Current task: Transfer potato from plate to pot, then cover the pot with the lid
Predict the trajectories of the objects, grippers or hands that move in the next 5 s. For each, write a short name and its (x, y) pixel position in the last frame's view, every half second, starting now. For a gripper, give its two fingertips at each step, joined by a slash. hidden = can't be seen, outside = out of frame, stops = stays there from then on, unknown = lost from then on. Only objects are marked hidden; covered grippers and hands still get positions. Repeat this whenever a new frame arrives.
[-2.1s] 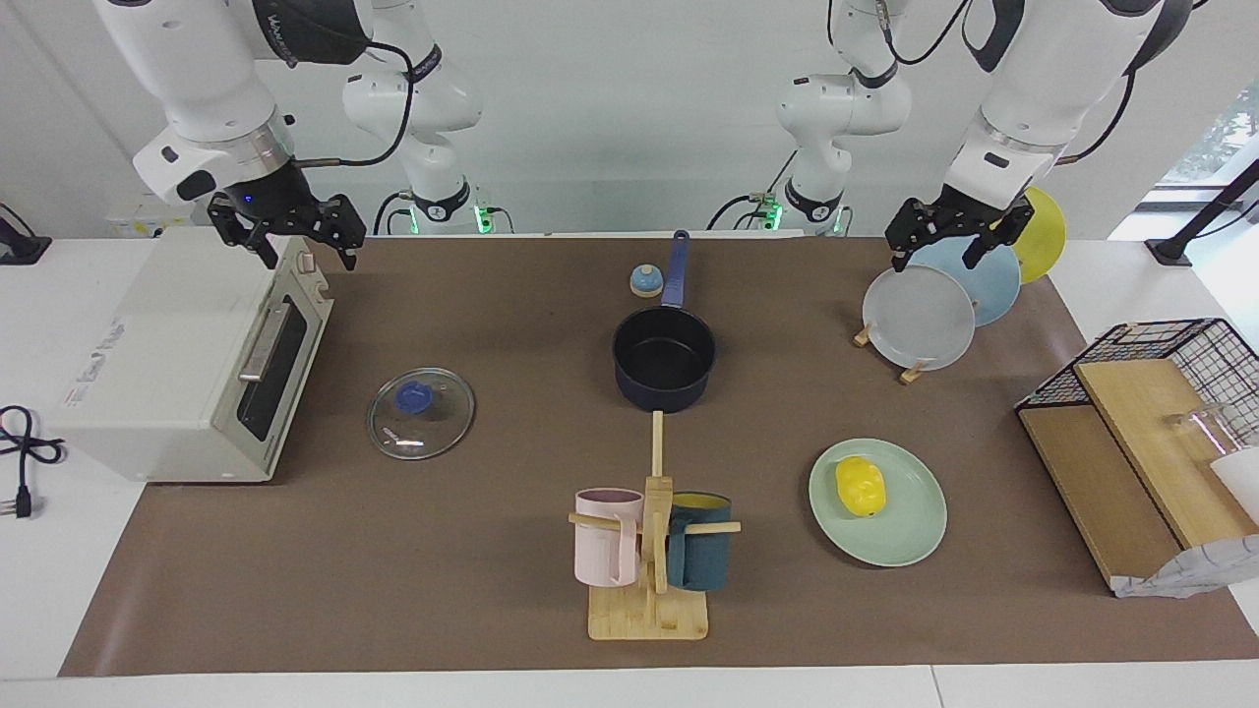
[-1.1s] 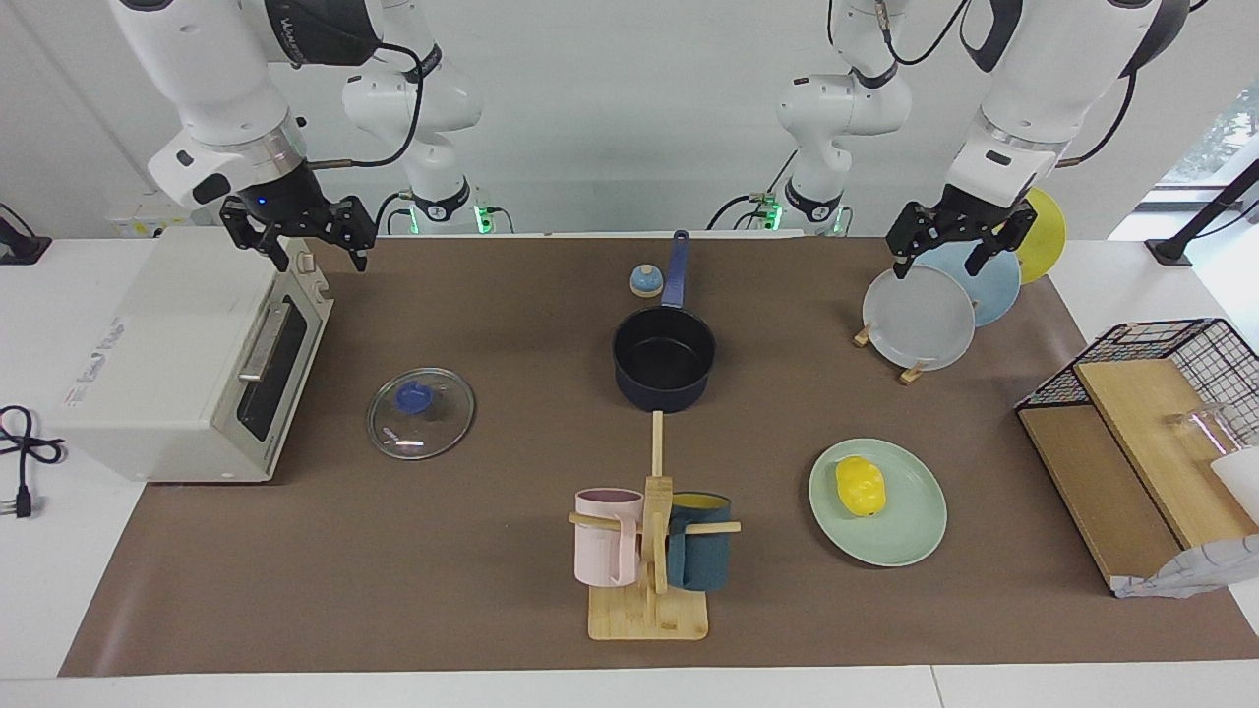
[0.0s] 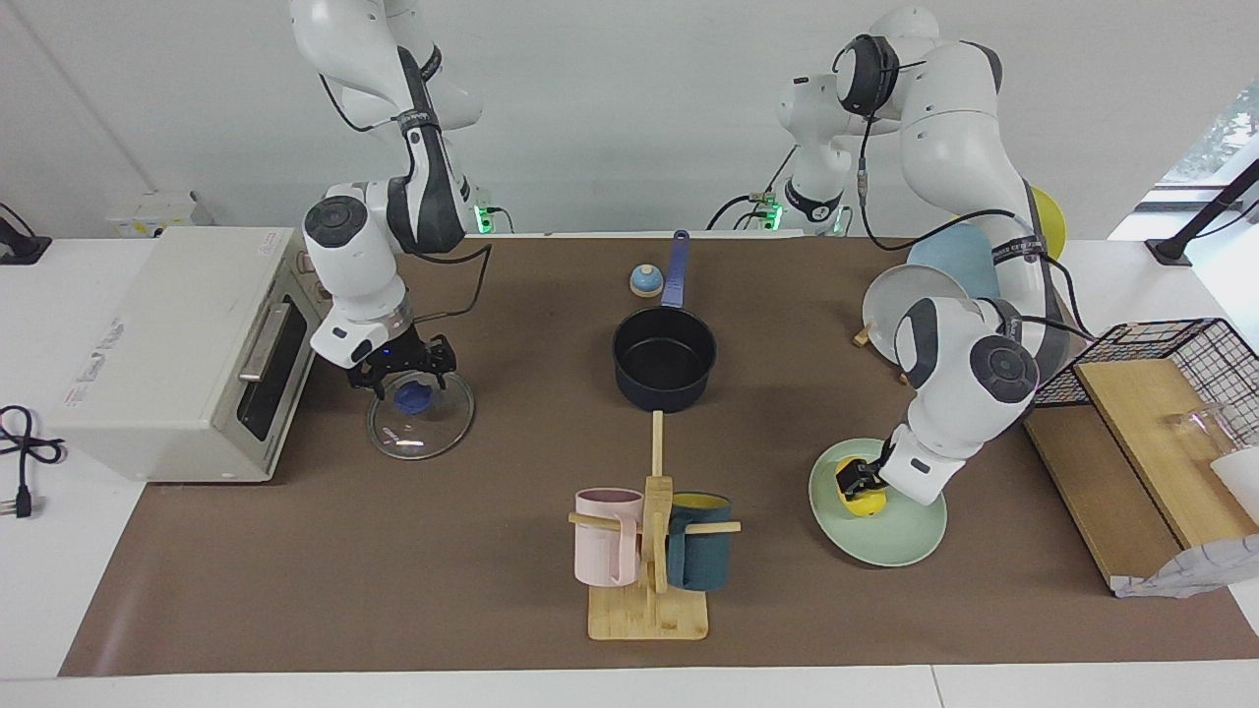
yellow potato: (860, 486) (862, 486) (840, 448) (764, 336) (679, 339) (670, 348) stops
glass lid with blue knob: (421, 413) (421, 413) (421, 413) (421, 413) (421, 413) (423, 411) (418, 368) (430, 337) (483, 340) (516, 340) (654, 341)
robot's left gripper: (852, 498)/(906, 491) (854, 501)/(891, 496) (835, 478)/(873, 475) (722, 342)/(763, 340) (655, 357)/(690, 357) (649, 360)/(683, 361) (644, 365)/(677, 366) (642, 364)/(674, 365) (647, 355)/(699, 356) (818, 324)/(884, 324) (914, 315)/(979, 312)
robot's right gripper: (383, 396)/(439, 387) (384, 403)/(439, 393) (388, 403)/(437, 394) (389, 403)/(437, 394) (395, 403)/(433, 396) (398, 398)/(437, 390) (386, 348)/(431, 338) (417, 325)/(463, 312) (449, 328)/(495, 316) (502, 319)/(547, 309) (645, 326)/(684, 320)

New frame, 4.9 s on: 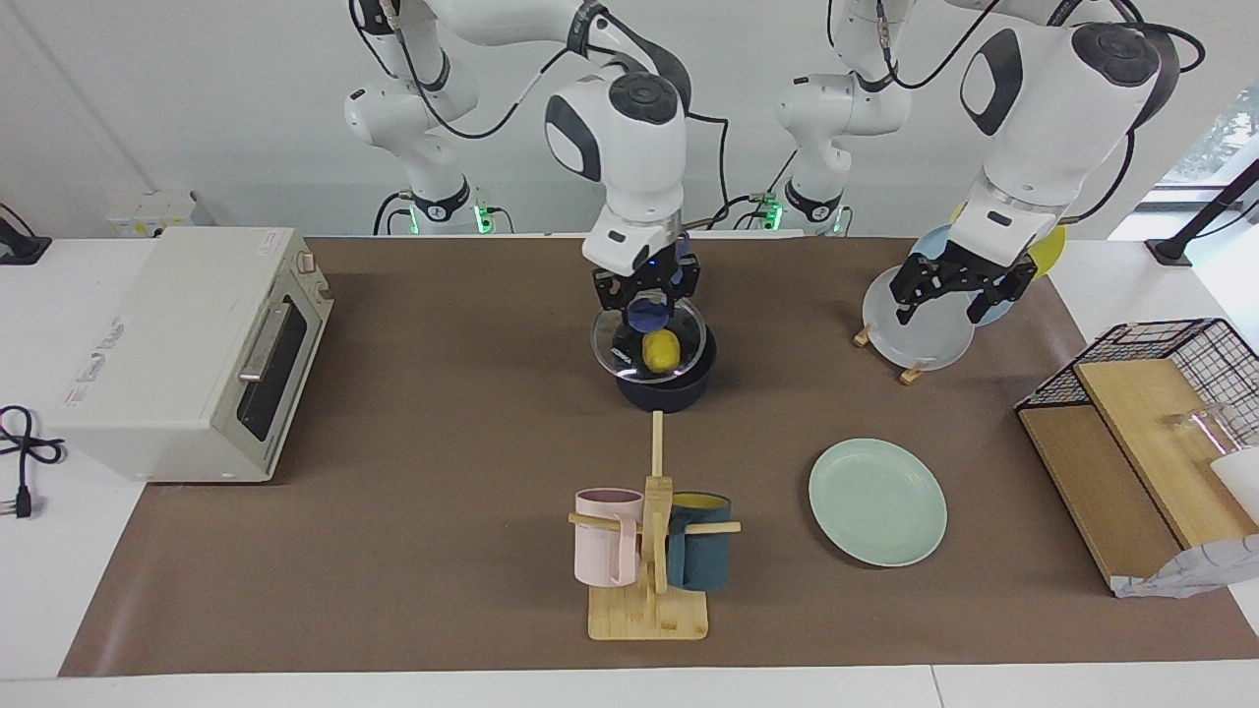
robot's left gripper: (905, 321)/(971, 318) (927, 283)/(994, 279) (913, 279)/(979, 275) (907, 284)/(972, 283) (902, 283)/(967, 282) (901, 280)/(966, 279) (903, 280)/(968, 278) (906, 280)/(970, 278) (908, 280)/(972, 278) (915, 281)/(980, 278) (927, 281)/(991, 277)
robot's right gripper: (623, 321)/(664, 315) (651, 337)/(689, 333) (652, 328)/(689, 326) (646, 327)/(682, 325) (648, 330)/(685, 328) (648, 332)/(685, 328) (648, 333)/(685, 329) (648, 334)/(685, 329) (647, 335)/(685, 330) (639, 343)/(692, 336) (601, 319)/(664, 318)

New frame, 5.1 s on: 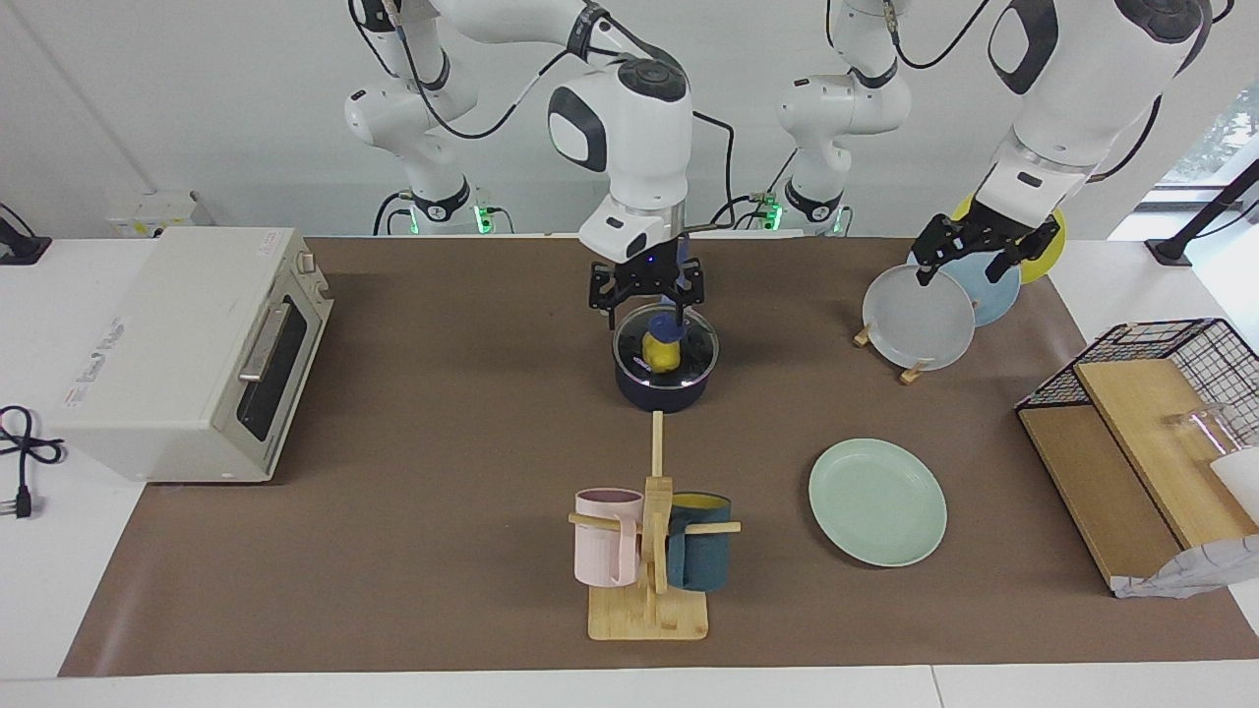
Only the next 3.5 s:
robot's right gripper: (583, 312)/(647, 312) (396, 252)/(470, 256) (311, 244)/(387, 246) (302, 248)/(378, 250) (280, 250)/(354, 253) stops

